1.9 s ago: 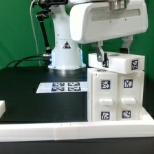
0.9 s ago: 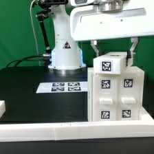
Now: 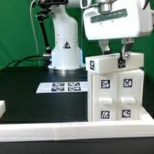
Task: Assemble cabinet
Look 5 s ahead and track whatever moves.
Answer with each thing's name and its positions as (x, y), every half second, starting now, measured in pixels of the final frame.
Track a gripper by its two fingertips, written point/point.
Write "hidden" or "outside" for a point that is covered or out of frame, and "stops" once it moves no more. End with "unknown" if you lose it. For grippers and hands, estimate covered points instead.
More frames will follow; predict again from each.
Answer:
gripper: (109, 58)/(123, 59) (116, 57)/(118, 59) (119, 56)/(114, 60) (121, 55)/(116, 59) (123, 48)/(118, 50) (117, 48)/(133, 47) (112, 49)/(143, 46) (108, 51)/(144, 47) (109, 52)/(138, 48) (111, 57)/(131, 51) (113, 58)/(122, 51)

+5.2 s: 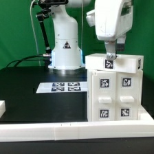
white cabinet top: (115, 63) (114, 63) (114, 63) (114, 63) (114, 63) (113, 62) (112, 62) (112, 62) (113, 62) (112, 62) (110, 61)
white cabinet body with doors: (115, 95) (114, 95) (114, 96) (113, 96) (112, 95) (112, 94) (112, 94) (111, 94) (111, 94) (110, 93) (109, 92)
gripper: (113, 58)/(119, 51) (109, 60)/(118, 53) (108, 62)/(116, 56) (105, 61)/(118, 57) (100, 59)/(122, 57) (101, 58)/(125, 58) (103, 57)/(126, 58) (105, 57)/(124, 59) (109, 56)/(118, 60) (112, 56)/(115, 60) (112, 56)/(108, 60)

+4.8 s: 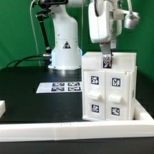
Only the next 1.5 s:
gripper: (112, 56)/(109, 60) (114, 55)/(109, 59) (116, 55)/(110, 59) (124, 43)/(118, 46)

